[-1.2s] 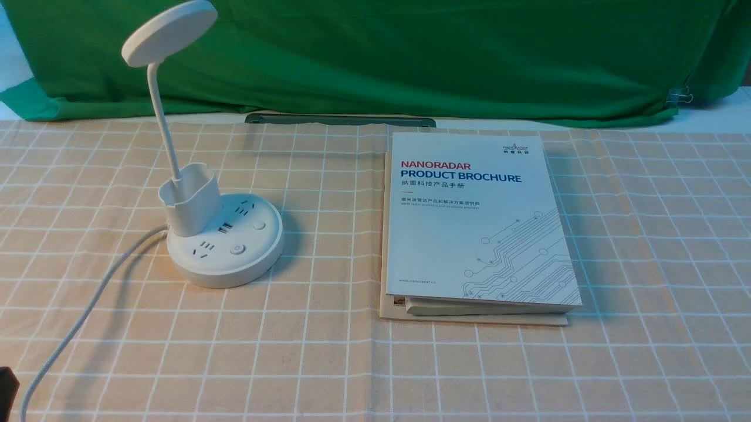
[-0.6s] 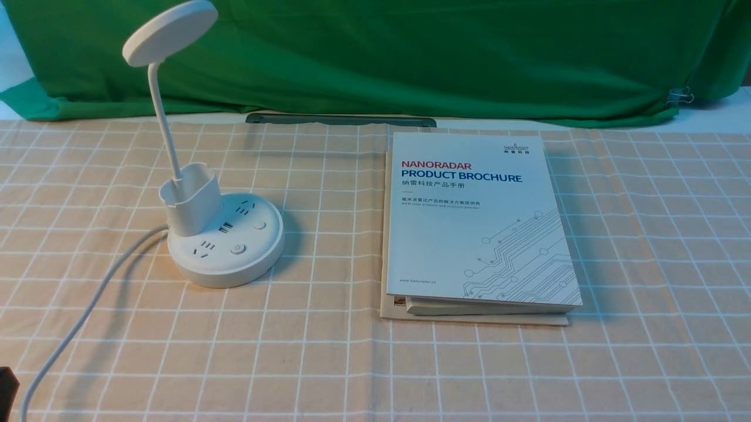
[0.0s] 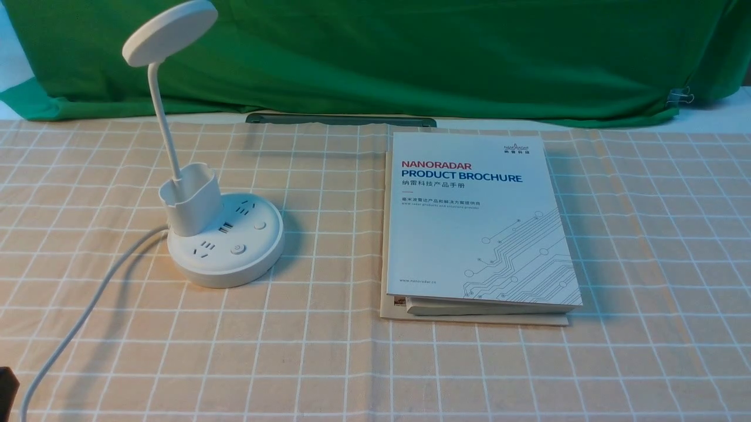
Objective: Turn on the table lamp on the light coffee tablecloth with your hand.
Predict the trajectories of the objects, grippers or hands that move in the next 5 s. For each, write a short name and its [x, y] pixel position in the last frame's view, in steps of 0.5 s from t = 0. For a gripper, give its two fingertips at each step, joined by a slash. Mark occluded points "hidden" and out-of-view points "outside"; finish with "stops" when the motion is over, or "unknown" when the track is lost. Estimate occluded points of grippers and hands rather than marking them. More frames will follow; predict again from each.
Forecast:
robot's left gripper: [11, 375]/[12, 375] [9, 372]/[10, 372] outside outside [253, 258]/[253, 258] [294, 224]/[294, 224] [277, 201]/[277, 201] [274, 214]/[274, 214] [279, 219]/[279, 219] [291, 232]/[291, 232] [220, 268]/[221, 268]

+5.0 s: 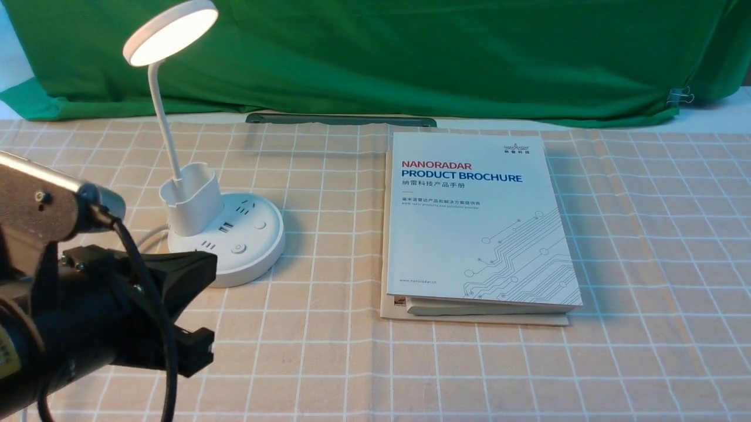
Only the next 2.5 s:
robot's left gripper: [220, 268]/[221, 268] [31, 283]/[31, 284] [38, 377]/[39, 377] stops

